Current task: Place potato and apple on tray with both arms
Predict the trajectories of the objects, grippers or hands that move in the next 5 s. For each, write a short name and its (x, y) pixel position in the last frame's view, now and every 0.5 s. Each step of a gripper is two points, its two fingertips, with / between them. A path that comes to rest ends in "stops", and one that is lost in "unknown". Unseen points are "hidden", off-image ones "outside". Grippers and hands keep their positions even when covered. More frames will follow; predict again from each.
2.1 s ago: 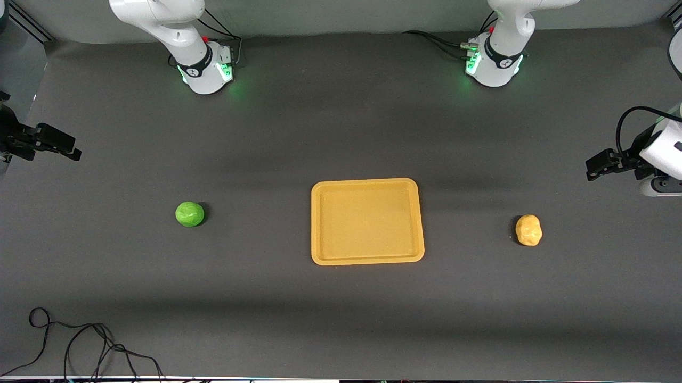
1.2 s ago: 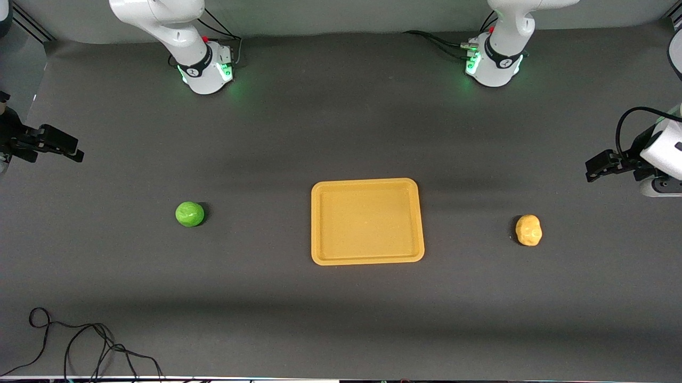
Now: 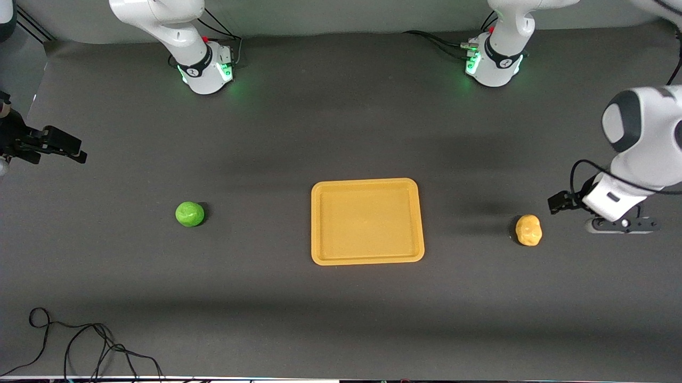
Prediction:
yellow potato: (529, 230) (529, 230) (529, 230) (532, 228) (540, 223) (542, 194) (477, 191) hidden hidden hidden (405, 212)
robot's left gripper: (554, 210)/(591, 210) (530, 226)/(561, 225) (521, 227)/(550, 226) (518, 229)/(538, 229) (523, 224)/(543, 224) (531, 185)/(555, 184) (464, 183)/(487, 179) (412, 196)/(432, 190) (395, 209)/(413, 204) (392, 212)/(415, 205) (389, 214)/(416, 206)
robot's right gripper: (41, 160)/(84, 159) (46, 160)/(89, 159) (44, 160)/(86, 160) (47, 162)/(89, 161) (48, 162)/(90, 161) (51, 164)/(93, 164) (49, 167)/(92, 167) (49, 167)/(91, 167) (51, 169)/(93, 168) (57, 170)/(98, 169) (68, 172)/(107, 171)

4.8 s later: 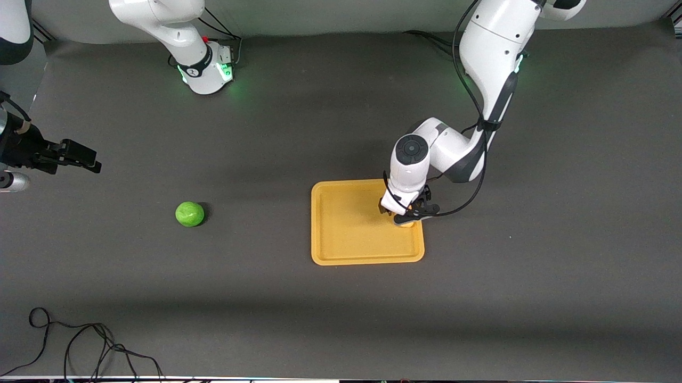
green apple: (190, 214) (190, 214) (190, 214) (190, 214) (188, 215) (193, 216) (232, 217) (295, 219) (358, 221) stops
robot's left gripper: (390, 212)/(417, 205) (392, 220)/(420, 211) (438, 218)/(471, 211) (531, 189)/(571, 188) (582, 170)/(625, 170) (594, 155)/(639, 154) stops
robot's right gripper: (58, 170)/(98, 169) (92, 185)/(129, 183) (135, 202)/(166, 200) (162, 208)/(190, 206) (172, 211)/(198, 210) (174, 217)/(196, 216) (210, 217)/(235, 215) (298, 222)/(323, 224) (345, 220)/(369, 223) stops

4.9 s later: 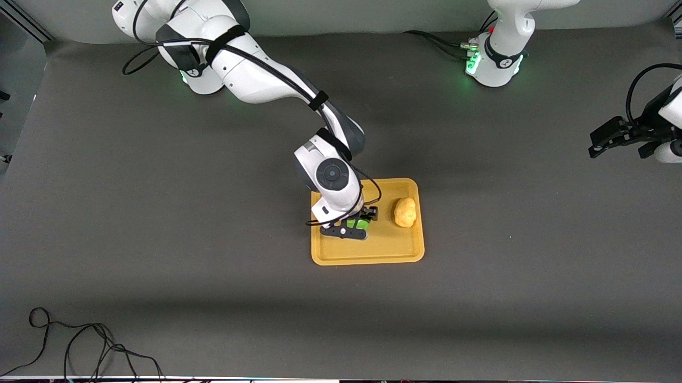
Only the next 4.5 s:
robot's right gripper: (345, 217)/(367, 220) (343, 216)/(370, 220) (339, 218)/(368, 222) (264, 224)/(298, 228) (170, 205)/(205, 211) (81, 180)/(118, 186) (52, 163)/(90, 166) (54, 153)/(91, 153) (51, 157)/(91, 158) (48, 162)/(89, 162)

